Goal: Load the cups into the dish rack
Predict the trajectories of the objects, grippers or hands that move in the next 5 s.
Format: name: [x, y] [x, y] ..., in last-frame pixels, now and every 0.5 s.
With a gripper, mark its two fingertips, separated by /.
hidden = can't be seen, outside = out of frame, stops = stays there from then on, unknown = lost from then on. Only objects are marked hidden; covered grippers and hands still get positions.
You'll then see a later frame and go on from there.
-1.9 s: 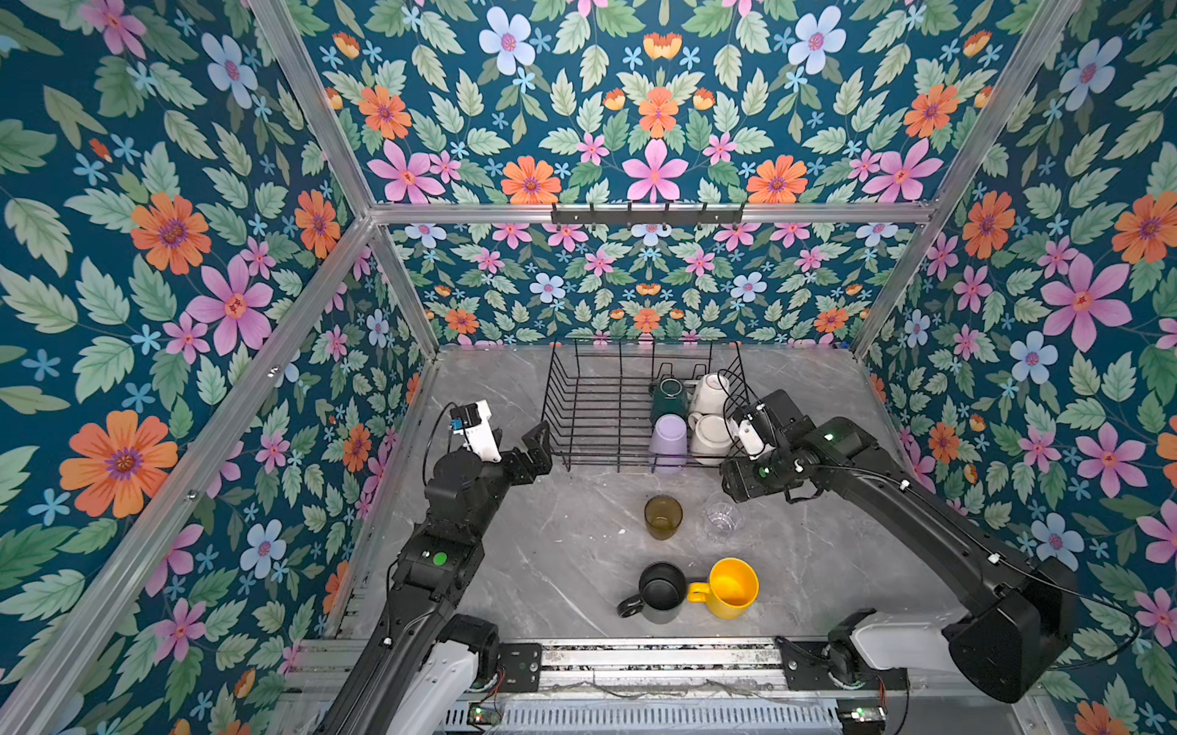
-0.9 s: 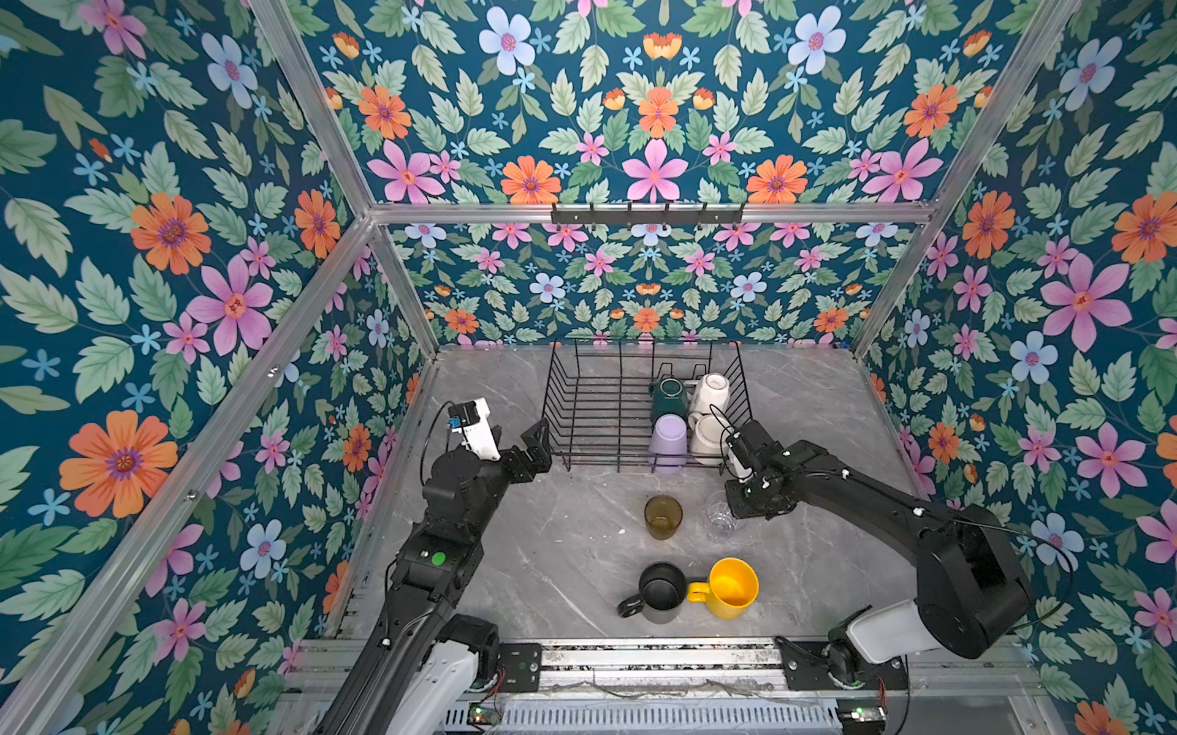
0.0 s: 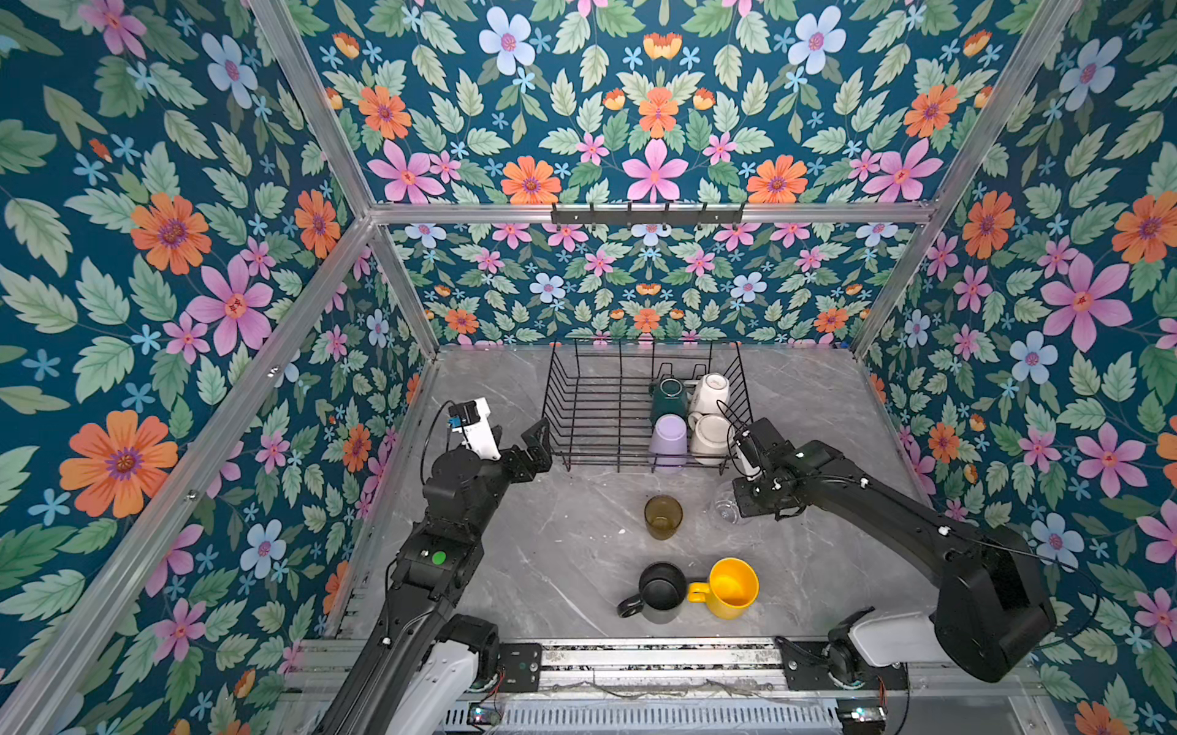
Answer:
clear glass: [726, 509] [699, 489] [671, 469] [651, 455] [630, 450] [607, 452] [593, 455] [587, 456] [587, 454] stops
robot's left gripper: [502, 428]/[547, 422] [517, 427]/[559, 424] [581, 427]/[605, 453] [591, 433]/[609, 466] [596, 437]/[610, 475] [598, 440]/[610, 479] [599, 441]/[610, 480] [603, 443]/[611, 480] [604, 447]/[609, 473] stops
robot's right gripper: [747, 505]/[750, 505] [736, 480]/[738, 479] [695, 466]/[697, 466] [668, 447]/[668, 447] [640, 448]/[640, 449] [611, 458]/[611, 458] [601, 459]/[601, 459] [595, 460]/[595, 460] [594, 460]/[594, 461] [594, 461]/[594, 462] [617, 448]/[620, 451]

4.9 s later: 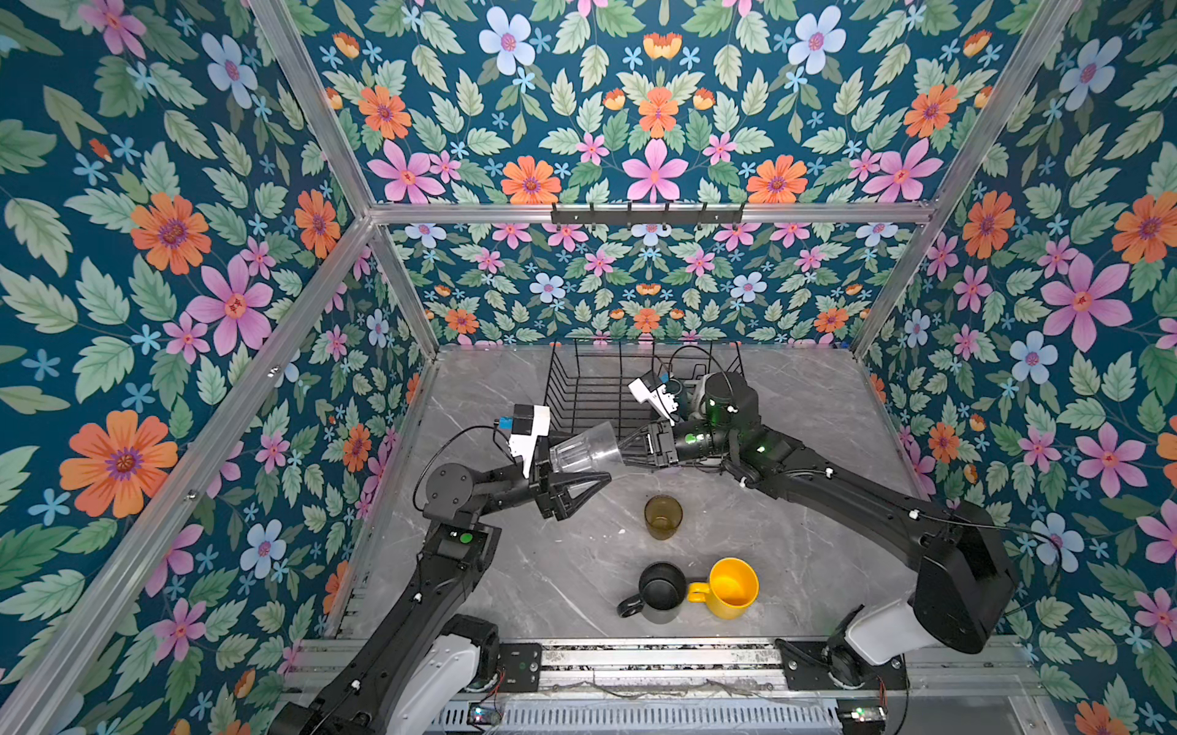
clear glass: [587, 452] [588, 421] [585, 382] [579, 366] [587, 369] [587, 377] stops
robot's left gripper: [602, 441]/[609, 473] [593, 413]/[611, 435] [577, 379]/[606, 384] [565, 364]/[598, 366] [573, 366]/[604, 372] [570, 380]/[600, 386] [571, 383]/[600, 389] [568, 384]/[602, 391] [565, 376]/[604, 383] [555, 372]/[598, 374] [526, 411]/[571, 407]
robot's right gripper: [607, 453]/[610, 455] [660, 436]/[675, 435] [695, 448]/[728, 442] [700, 456]/[734, 448] [701, 462]/[735, 455] [701, 465]/[734, 459] [698, 466]/[732, 461] [698, 466]/[731, 461] [704, 466]/[740, 460] [690, 495]/[720, 488] [674, 511]/[695, 505]

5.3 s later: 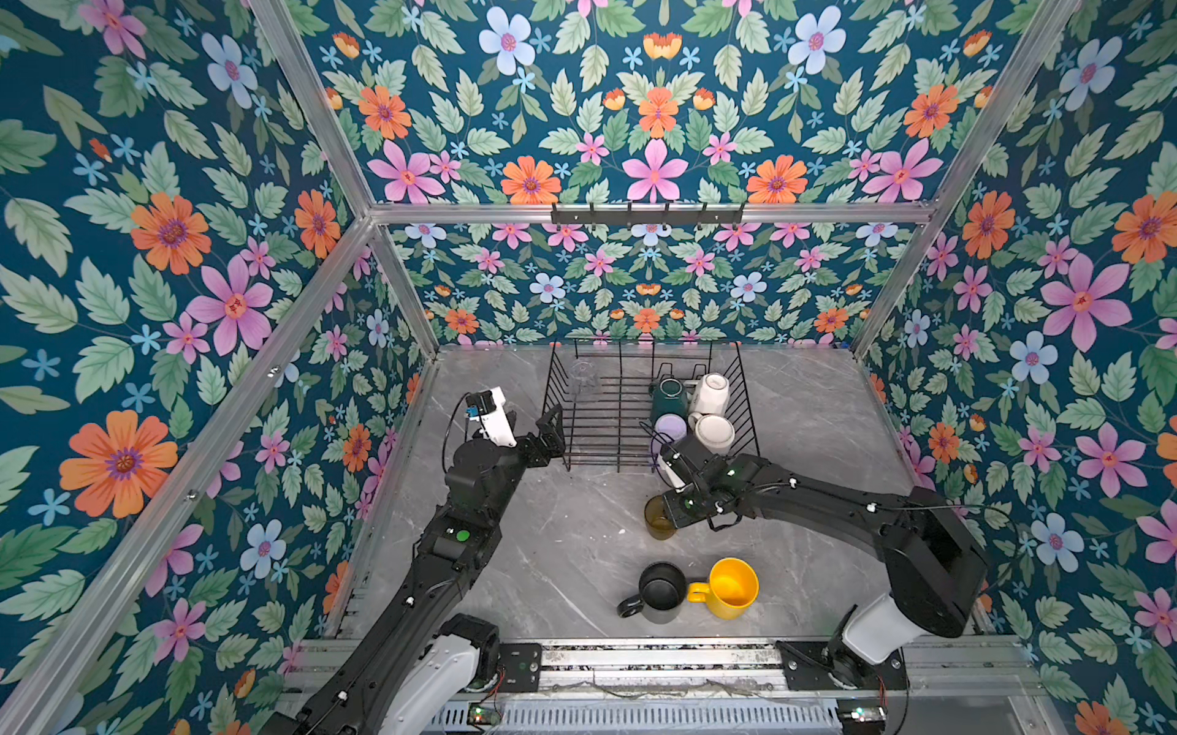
amber glass: [662, 516] [653, 516] [658, 485] [658, 460] [641, 455] [619, 453] [609, 451] [605, 450] [605, 450] [605, 439] [604, 411]
robot's left gripper: [515, 414]/[559, 408] [511, 417]/[555, 409] [544, 408]/[584, 417] [604, 419]/[623, 449] [614, 427]/[625, 461] [617, 430]/[626, 464] [619, 432]/[627, 467] [622, 436]/[627, 463] [623, 435]/[627, 456] [621, 425]/[627, 451] [608, 395]/[627, 409]
robot's right gripper: [666, 515]/[680, 510] [665, 513]/[667, 512] [669, 479]/[671, 478] [663, 452]/[664, 452] [644, 454]/[644, 454] [623, 450]/[623, 450] [612, 448]/[613, 449] [609, 451]/[609, 452] [609, 450]/[609, 452] [645, 441]/[655, 442] [703, 450]/[738, 447]

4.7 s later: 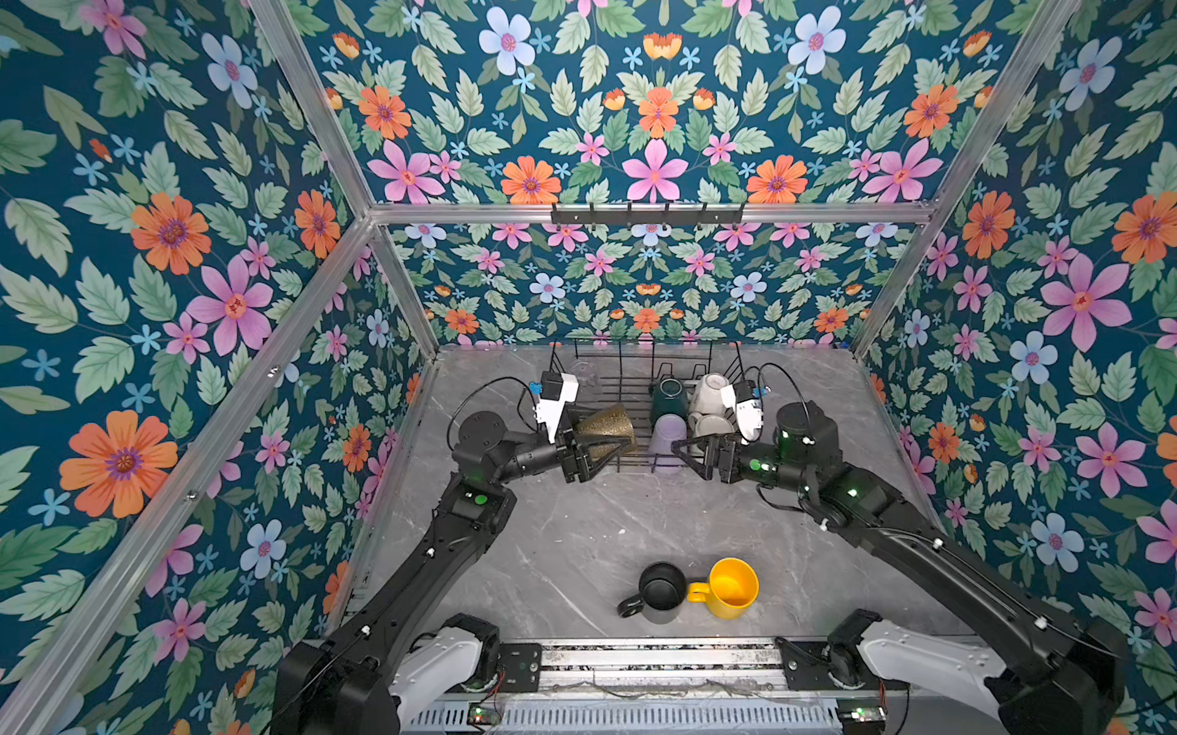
amber glass: [605, 432] [603, 397] [601, 382] [609, 379] [619, 383] stops
robot's left gripper: [617, 415]/[628, 437] [603, 389]/[625, 398] [593, 377]/[620, 381] [597, 376]/[625, 381] [610, 383]/[636, 390] [610, 388]/[636, 394] [608, 388]/[639, 394] [605, 381]/[639, 386] [585, 363]/[625, 364] [557, 373]/[601, 370] [545, 382]/[590, 377]
robot's right gripper: [673, 446]/[696, 444] [710, 451]/[748, 448] [715, 454]/[753, 451] [716, 459]/[754, 456] [716, 459]/[754, 456] [719, 463]/[757, 461] [719, 464]/[758, 462] [722, 468]/[761, 466] [727, 544]/[756, 540] [742, 583]/[767, 581] [740, 577]/[753, 577]

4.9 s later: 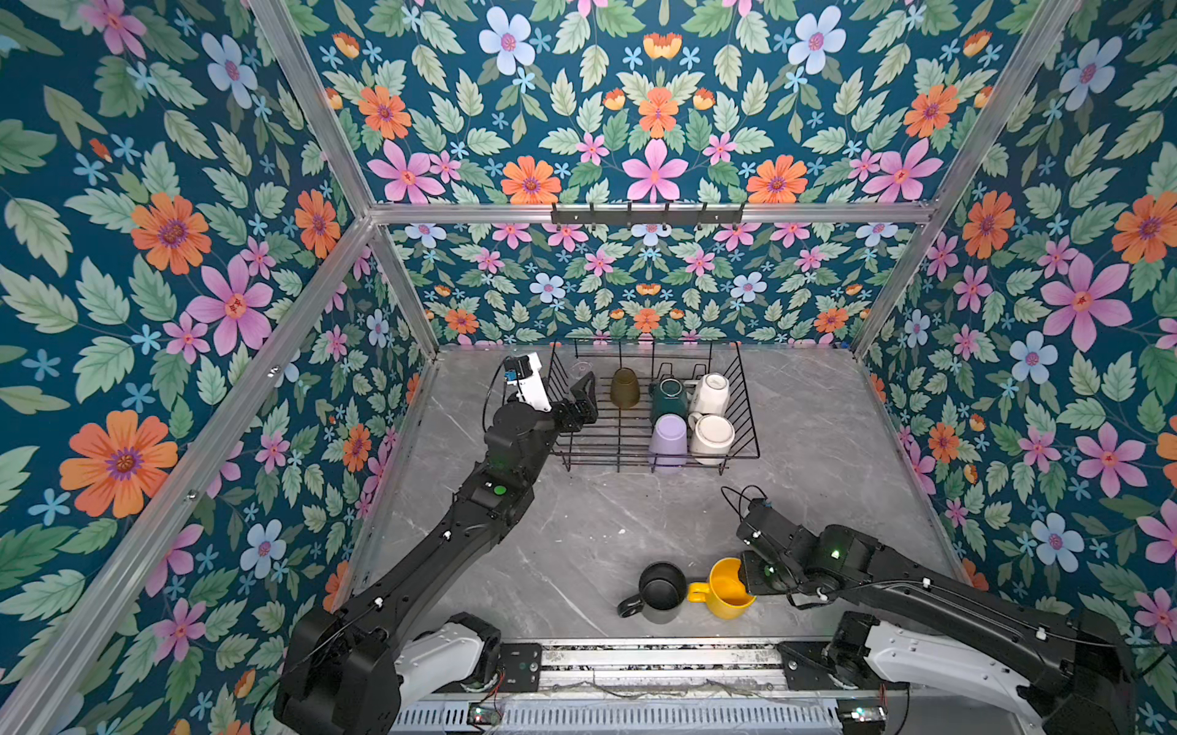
yellow mug: [730, 588] [733, 570] [735, 531] [719, 479] [698, 445] [682, 443] [661, 445] [642, 444] [635, 442] [637, 443] [627, 414]
robot's left gripper: [547, 380]/[591, 375] [542, 385]/[587, 380] [570, 385]/[610, 396] [632, 404]/[650, 441] [641, 414]/[650, 457] [645, 420]/[651, 463] [647, 422]/[651, 465] [649, 423]/[650, 465] [649, 427]/[649, 461] [650, 429]/[648, 463] [640, 411]/[644, 442]
robot's right gripper: [739, 578]/[756, 578] [751, 571]/[755, 571] [759, 540]/[762, 541] [732, 483]/[733, 485] [709, 448]/[709, 449] [696, 447]/[696, 447] [671, 450]/[671, 450] [651, 448]/[651, 449] [644, 445]/[644, 446] [646, 442]/[646, 444] [673, 438]/[678, 442]

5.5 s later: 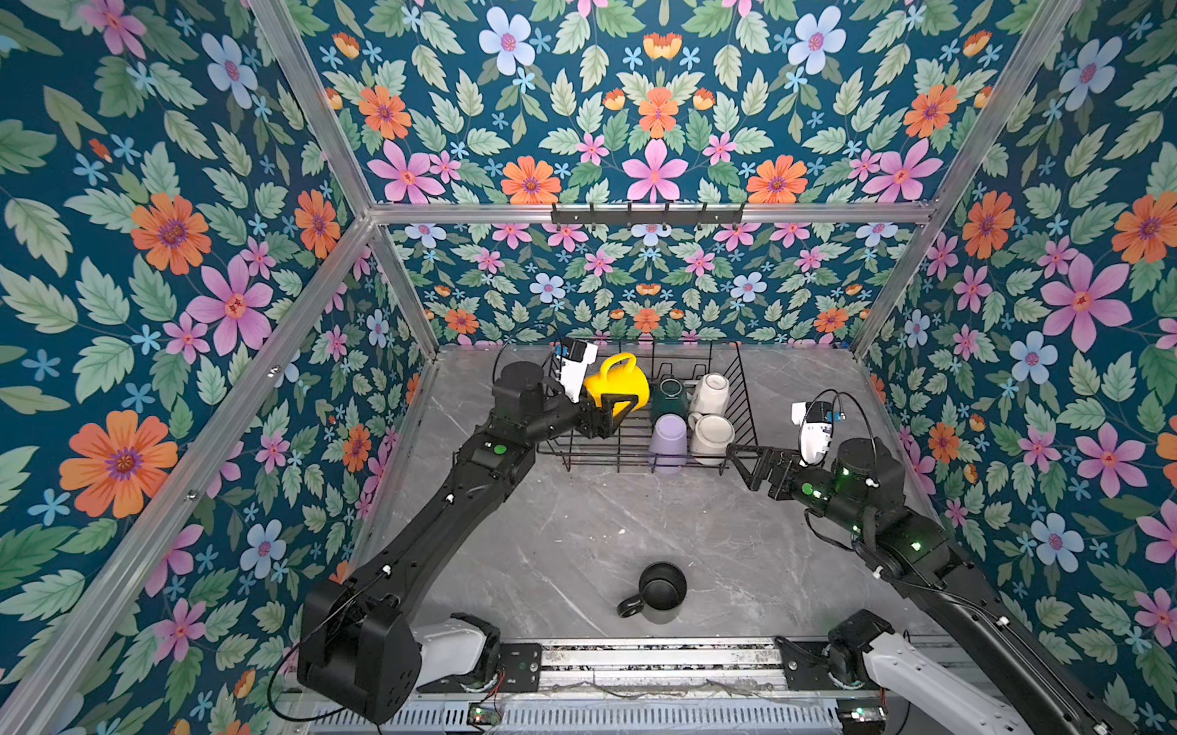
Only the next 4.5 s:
yellow mug: [618, 386] [594, 384] [584, 399] [583, 415] [585, 423] stops
robot's left gripper: [608, 383]/[636, 397] [573, 384]/[609, 392] [567, 400]/[601, 408] [568, 416]/[601, 425] [567, 423]/[600, 431] [566, 421]/[599, 429] [567, 419]/[603, 428] [556, 391]/[599, 398] [537, 376]/[586, 375] [530, 379]/[580, 376]
robot's right gripper: [727, 448]/[759, 451] [726, 452]/[761, 456] [729, 455]/[764, 459] [727, 458]/[763, 462] [728, 460]/[763, 464] [726, 460]/[762, 464] [719, 458]/[755, 462] [691, 509]/[722, 500] [671, 574]/[699, 559] [667, 580]/[681, 571]

